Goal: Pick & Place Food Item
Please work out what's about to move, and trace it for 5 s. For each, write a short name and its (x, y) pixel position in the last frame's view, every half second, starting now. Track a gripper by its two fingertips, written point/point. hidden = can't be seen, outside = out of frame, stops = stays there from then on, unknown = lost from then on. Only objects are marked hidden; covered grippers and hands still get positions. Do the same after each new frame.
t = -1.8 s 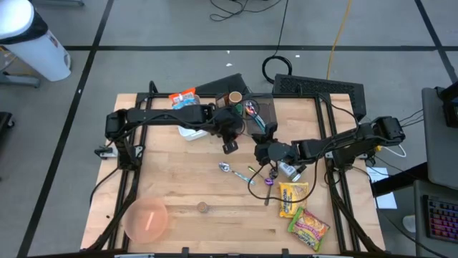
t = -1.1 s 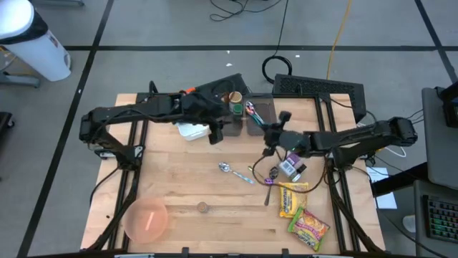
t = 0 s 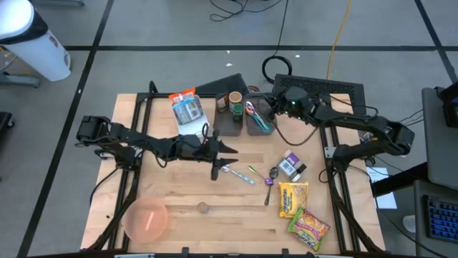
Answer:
iridescent purple spoon: (266, 96) (256, 110) (251, 123) (250, 129) (249, 131) (249, 131) (249, 131) (249, 131) (248, 123) (247, 116) (248, 115)
robot's left gripper: (238, 152)/(238, 160) (233, 135)/(236, 142) (231, 122)/(234, 128) (235, 124)/(237, 131) (235, 123)/(237, 130) (235, 123)/(237, 126) (236, 126)/(236, 126) (239, 127)/(239, 127) (238, 119)/(238, 119) (235, 108)/(236, 108) (236, 108)/(236, 108)
robot's right gripper: (265, 98)/(265, 98) (254, 107)/(254, 107) (249, 123)/(249, 123) (251, 129)/(251, 129) (250, 132)/(250, 132) (250, 132)/(250, 132) (250, 133)/(250, 132) (250, 136)/(250, 132) (248, 135)/(251, 125) (250, 127)/(255, 118) (249, 121)/(254, 113)

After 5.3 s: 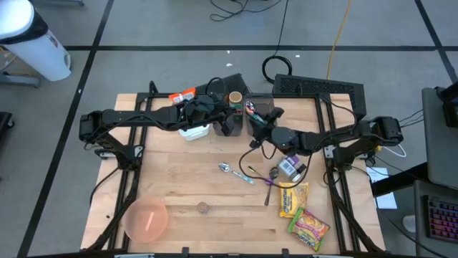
iridescent purple spoon: (248, 115) (248, 115) (248, 115) (248, 115) (249, 113) (255, 107) (263, 100) (261, 107) (258, 111) stops
robot's left gripper: (236, 108)/(236, 109) (236, 109)/(236, 109) (236, 108)/(236, 109) (237, 108)/(239, 111) (236, 106)/(240, 113) (230, 109)/(234, 118) (229, 133)/(231, 143) (229, 138)/(231, 147) stops
robot's right gripper: (250, 118)/(254, 112) (249, 117)/(253, 112) (251, 116)/(251, 115) (250, 115)/(251, 115) (251, 114)/(251, 114) (257, 109)/(257, 109) (261, 102)/(261, 102) (259, 108)/(259, 108) (259, 111)/(259, 111) stops

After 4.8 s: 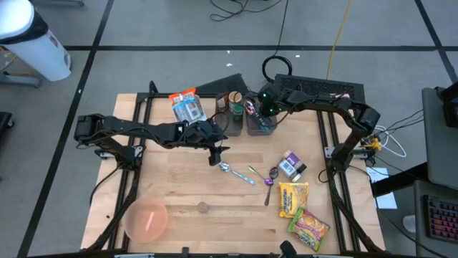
robot's left gripper: (228, 138)/(230, 148) (229, 141)/(231, 150) (231, 143)/(233, 152) (231, 143)/(233, 152) (231, 143)/(233, 152) (232, 139)/(234, 149) (218, 144)/(219, 154) (223, 149)/(222, 160) (222, 139)/(224, 149) (221, 129)/(223, 138) (219, 120)/(222, 129)
robot's right gripper: (260, 112)/(260, 112) (261, 113)/(261, 113) (259, 119)/(259, 119) (258, 119)/(259, 118) (256, 118)/(259, 115) (258, 108)/(262, 105) (259, 137)/(261, 133) (274, 134)/(274, 128) (266, 115)/(266, 110) (268, 115)/(268, 109) (269, 107)/(270, 101)

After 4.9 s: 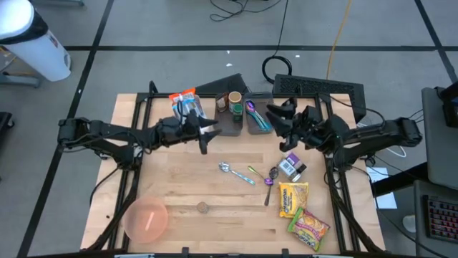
silver spoon with blue handle: (235, 173) (235, 173) (235, 173) (235, 173) (236, 173) (237, 174) (238, 163) (245, 138) (247, 136) stops
robot's left gripper: (219, 121)/(222, 130) (219, 121)/(222, 130) (218, 143)/(219, 153) (214, 147)/(217, 153) (217, 161)/(221, 166) (222, 166)/(224, 168) (224, 154)/(224, 154) (231, 132)/(231, 132) (233, 129)/(234, 129) stops
robot's right gripper: (268, 111)/(269, 105) (267, 101)/(270, 95) (253, 119)/(256, 113) (247, 148)/(249, 136) (244, 160)/(246, 149) (245, 160)/(247, 149) (246, 155)/(248, 143) (245, 145)/(248, 135) (246, 142)/(249, 133) (249, 136)/(252, 129) (251, 133)/(252, 130)

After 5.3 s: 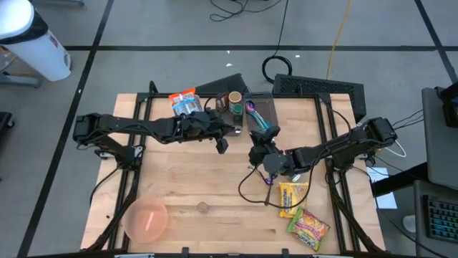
silver spoon with blue handle: (249, 134) (249, 134) (249, 134) (252, 130) (251, 127) (250, 124) (258, 105) (262, 100) (262, 100) (263, 95) (266, 94)
robot's left gripper: (235, 128)/(235, 128) (235, 128)/(235, 128) (235, 127)/(236, 130) (223, 124)/(225, 131) (220, 150)/(221, 156) (222, 157)/(222, 164) (221, 152)/(222, 158) (220, 147)/(222, 154) (220, 147)/(222, 153) (220, 147)/(222, 153) (220, 142)/(221, 148)
robot's right gripper: (251, 131)/(251, 131) (251, 131)/(251, 130) (251, 130)/(251, 130) (254, 128)/(255, 128) (249, 132)/(250, 132) (251, 122)/(251, 122) (259, 101)/(260, 101) (262, 100)/(262, 100) (262, 100)/(262, 100) (263, 91)/(263, 91) (264, 95)/(265, 94)

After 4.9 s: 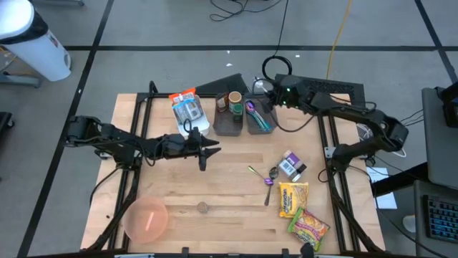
silver spoon with blue handle: (267, 92) (263, 101) (260, 109) (260, 114) (260, 116) (259, 116) stops
robot's right gripper: (265, 93)/(266, 92) (260, 101)/(261, 101) (257, 108)/(258, 108) (259, 112)/(259, 112) (259, 114)/(260, 114) (258, 115)/(258, 114) (256, 116)/(256, 116) (255, 116)/(256, 116) (253, 116)/(256, 114) (244, 114)/(246, 111) (247, 157)/(246, 153)

